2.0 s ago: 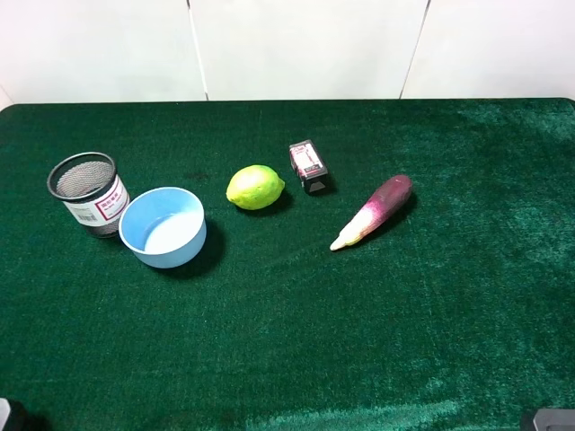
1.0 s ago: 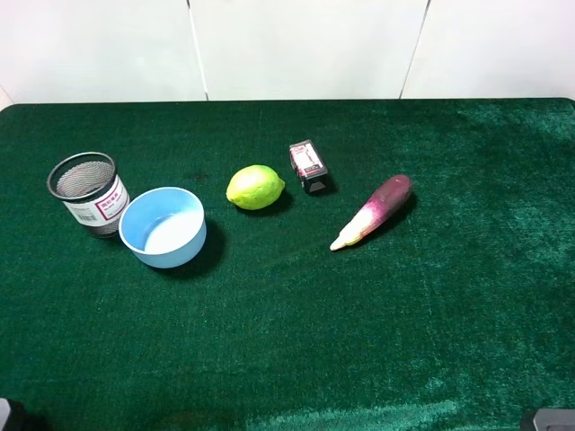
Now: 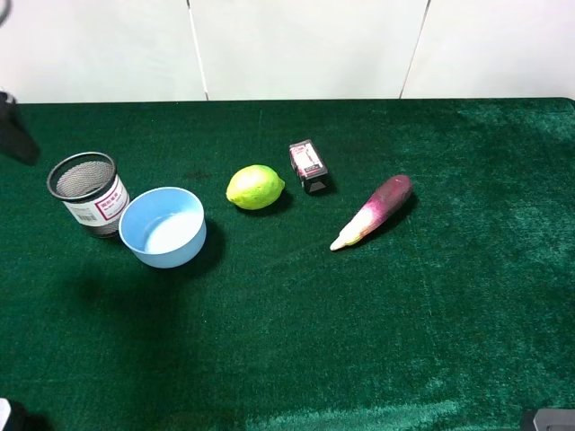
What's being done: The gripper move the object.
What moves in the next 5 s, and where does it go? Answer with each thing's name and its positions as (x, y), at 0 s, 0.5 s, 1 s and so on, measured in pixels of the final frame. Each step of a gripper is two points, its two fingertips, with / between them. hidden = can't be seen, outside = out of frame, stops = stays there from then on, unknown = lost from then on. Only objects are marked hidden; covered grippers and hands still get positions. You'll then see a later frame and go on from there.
black mesh pen holder with white label: (90, 195) (90, 195) (90, 195) (90, 195) (90, 195) (84, 172) (78, 148) (64, 107) (98, 77) (202, 76) (302, 113)
black robot gripper: (0, 172)/(35, 163) (17, 181)/(69, 173) (33, 189)/(102, 183) (53, 201)/(98, 189) (78, 198)/(87, 193) (69, 171)/(79, 165) (60, 144)/(70, 138) (43, 99)/(54, 91) (75, 67)/(86, 58) (179, 68)/(189, 60) (282, 101)/(291, 94)

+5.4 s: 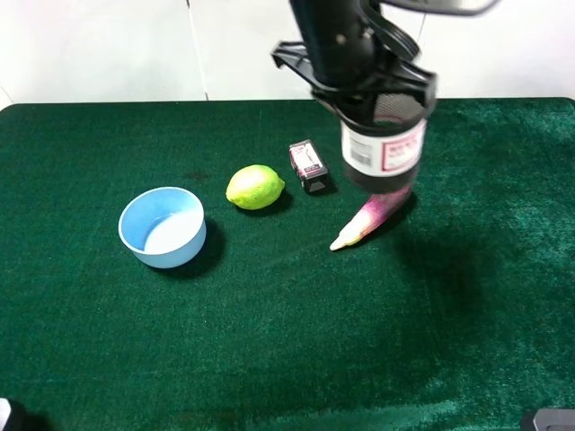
black mesh pen holder with white label: (383, 142) (439, 182) (447, 203) (437, 217) (430, 226) stops
black robot gripper: (364, 128)/(373, 122) (414, 175)/(423, 168) (420, 198)/(429, 192) (411, 211)/(419, 206) (396, 207)/(427, 215) (376, 195)/(436, 219) (385, 166)/(444, 190) (386, 139)/(444, 165) (345, 123)/(407, 157) (347, 102)/(422, 134) (288, 115)/(380, 138)

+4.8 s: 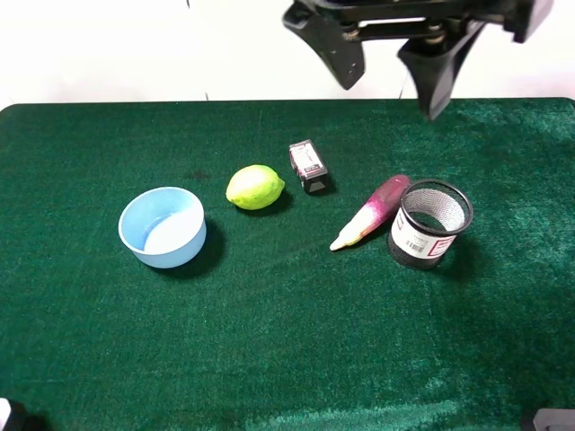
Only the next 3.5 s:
black robot gripper: (348, 89)/(431, 120) (198, 155)/(303, 163) (48, 221)/(176, 206) (0, 211)/(90, 190) outside outside outside outside

